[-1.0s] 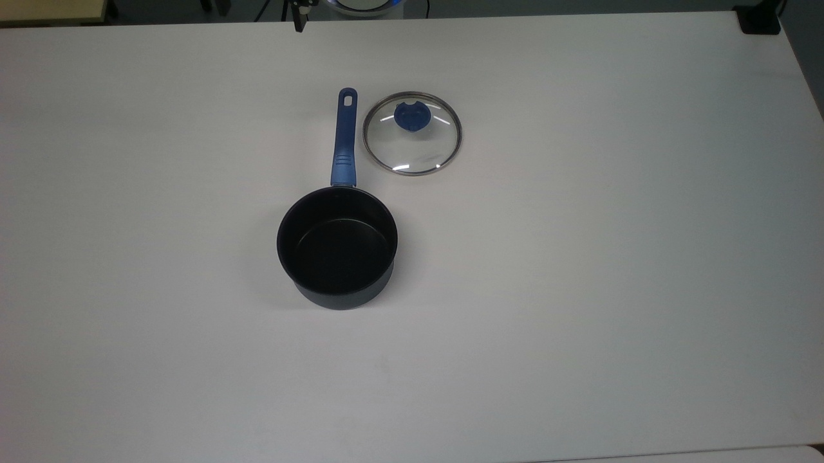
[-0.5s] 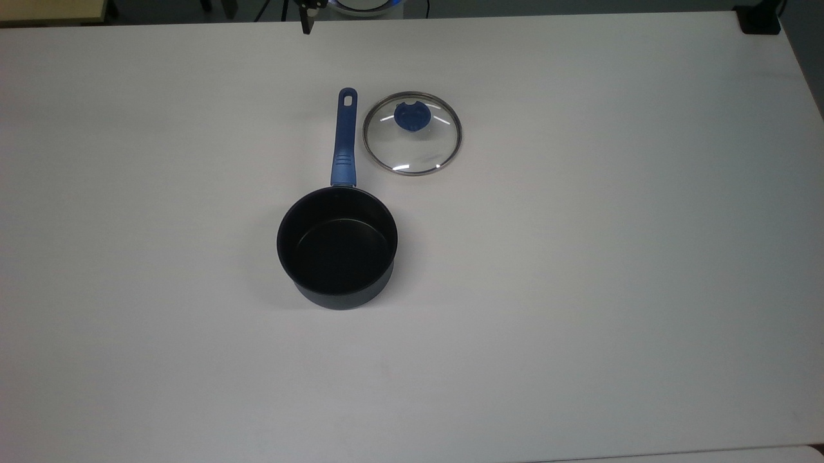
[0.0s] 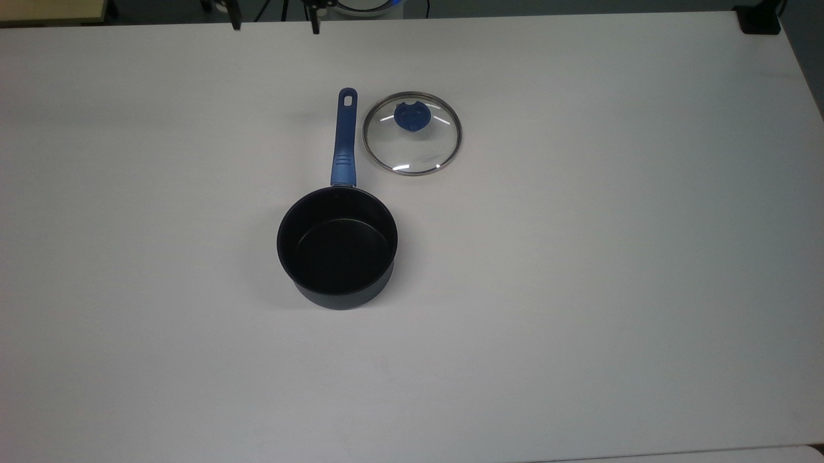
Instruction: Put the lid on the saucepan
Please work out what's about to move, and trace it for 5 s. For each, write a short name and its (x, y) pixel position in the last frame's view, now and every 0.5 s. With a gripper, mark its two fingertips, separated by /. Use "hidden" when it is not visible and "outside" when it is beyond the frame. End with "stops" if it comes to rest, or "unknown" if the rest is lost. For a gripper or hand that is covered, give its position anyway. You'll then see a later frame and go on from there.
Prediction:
glass lid with blue knob: (412, 132) (412, 132) (412, 132) (412, 132) (414, 132) (420, 133) (418, 137) (412, 146) (372, 165) (345, 226) (350, 238)
robot gripper: (237, 28)/(315, 33) (316, 47)/(383, 33) (372, 83)/(432, 76) (383, 114)/(441, 114) (392, 118)/(447, 120) (400, 122)/(439, 122) (394, 124)/(438, 124) (384, 130)/(428, 132) (341, 138)/(386, 147) (314, 197)/(362, 205) (321, 214)/(368, 223)

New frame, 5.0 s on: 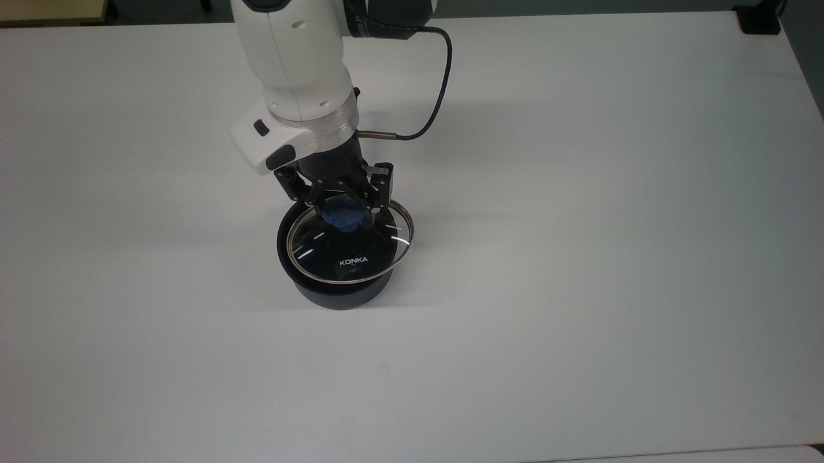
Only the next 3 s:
robot gripper: (321, 213)/(368, 223) (321, 217)/(369, 225) (311, 220)/(378, 226) (298, 176)/(373, 182) (277, 77)/(354, 87) (255, 22)/(335, 32) (246, 22)/(327, 30)

